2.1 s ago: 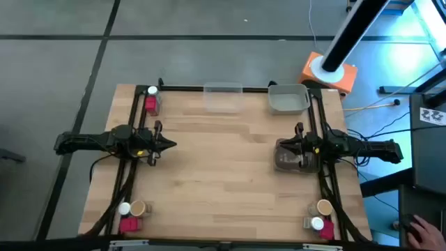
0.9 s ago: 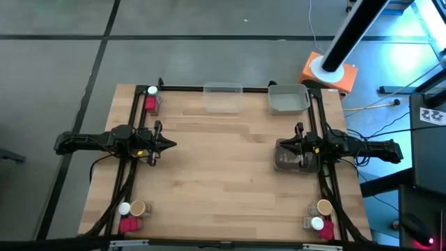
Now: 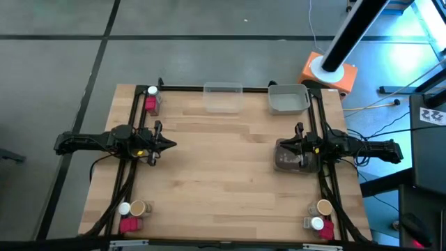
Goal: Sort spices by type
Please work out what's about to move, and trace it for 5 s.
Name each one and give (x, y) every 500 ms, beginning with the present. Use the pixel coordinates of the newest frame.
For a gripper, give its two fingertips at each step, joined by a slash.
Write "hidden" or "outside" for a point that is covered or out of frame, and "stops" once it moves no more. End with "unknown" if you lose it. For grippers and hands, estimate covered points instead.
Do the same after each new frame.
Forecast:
robot's left gripper: (177, 144)/(177, 144) (177, 144)/(177, 144) (177, 144)/(177, 144) (171, 137)/(171, 137) (161, 128)/(161, 128) stops
robot's right gripper: (279, 145)/(279, 143) (279, 145)/(279, 143) (280, 145)/(279, 143) (281, 142)/(281, 140) (282, 138)/(282, 136) (271, 143)/(271, 141) (273, 165)/(273, 163) (301, 188)/(302, 187) (327, 212)/(329, 210) (322, 220)/(328, 205) (321, 217)/(327, 200)

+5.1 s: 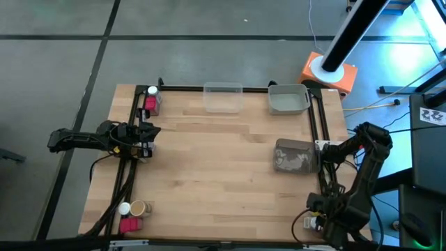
glass spice jar with wooden lid: hidden hidden hidden hidden hidden hidden hidden (288, 175) (285, 160) stops
robot's right gripper: (321, 216)/(326, 200) (321, 214)/(326, 199) (320, 212)/(326, 198) (320, 212)/(325, 198) (320, 212)/(325, 199) (315, 207)/(321, 194) (297, 193)/(301, 179) (290, 178)/(295, 164) (293, 160)/(299, 148) (296, 155)/(303, 144) (289, 163)/(294, 151)

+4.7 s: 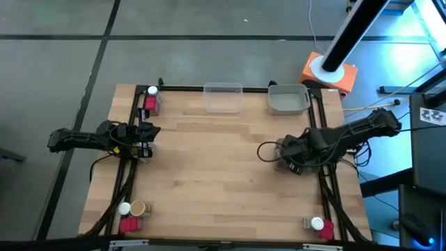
robot's left gripper: (160, 129)/(160, 129) (160, 129)/(160, 129) (160, 128)/(160, 128) (160, 129)/(160, 129) (170, 131)/(170, 131) (190, 127)/(190, 127) (195, 125)/(195, 125) (183, 133)/(183, 133) (177, 131)/(177, 132) (149, 129)/(156, 137) (147, 134)/(154, 141)
robot's right gripper: (294, 159)/(300, 147) (287, 164)/(292, 153) (286, 165)/(292, 153) (284, 167)/(291, 154) (259, 163)/(264, 147) (248, 161)/(251, 144) (249, 162)/(252, 145) (246, 153)/(251, 136) (237, 133)/(242, 116) stops

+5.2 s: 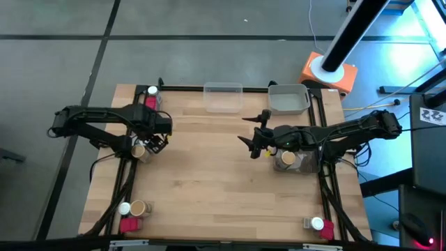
small spice bottle with white cap: (147, 144) hidden hidden hidden hidden hidden hidden hidden hidden (204, 106) (210, 92)
robot's left gripper: (145, 135)/(152, 142) (141, 137)/(148, 145) (140, 137)/(147, 145) (146, 138)/(152, 145) (146, 137)/(153, 145) (149, 136)/(157, 145) (152, 141)/(158, 148) (163, 138)/(167, 145) (184, 121)/(187, 128) (200, 99)/(205, 106) (205, 83)/(210, 90)

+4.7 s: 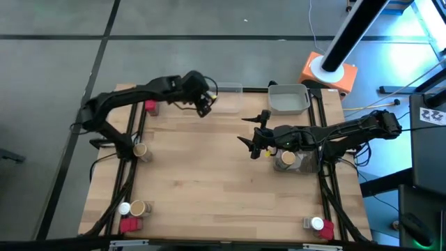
small spice bottle with white cap: (209, 98) (211, 89) (212, 85) (211, 88) stops
robot's left gripper: (203, 93)/(207, 100) (208, 79)/(213, 85) (204, 83)/(210, 88) (204, 87)/(210, 92) (204, 89)/(210, 94) (202, 84)/(209, 90) (190, 92)/(196, 100) (185, 109)/(191, 119) (197, 126)/(202, 138) (205, 131)/(207, 143) (216, 136)/(219, 148)
robot's right gripper: (238, 136)/(242, 119) (238, 136)/(242, 119) (238, 136)/(242, 119) (238, 136)/(242, 119) (237, 137)/(242, 119) (237, 137)/(242, 119) (237, 137)/(242, 119) (237, 137)/(242, 119) (237, 137)/(241, 120) (244, 148)/(246, 130) (264, 175)/(266, 156)

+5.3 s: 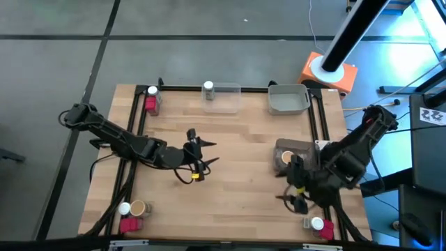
small spice bottle with white cap: (314, 223) (314, 223) hidden hidden hidden hidden hidden (291, 211) (259, 185) (246, 169) (232, 153)
robot's left gripper: (217, 145)/(219, 158) (222, 154)/(225, 167) (223, 158)/(225, 171) (224, 152)/(227, 165) (224, 153)/(227, 165) (224, 152)/(227, 165) (224, 152)/(227, 165) (223, 152)/(226, 165) (217, 155)/(220, 167) (210, 158)/(213, 169) (200, 152)/(204, 163)
robot's right gripper: (276, 197)/(276, 177) (288, 217)/(288, 198) (310, 223)/(315, 205) (315, 229)/(319, 211) (315, 232)/(319, 214) (313, 231)/(315, 213) (313, 227)/(314, 216) (290, 217)/(291, 206) (262, 189)/(261, 179) (240, 165)/(241, 156) (233, 152)/(234, 143)

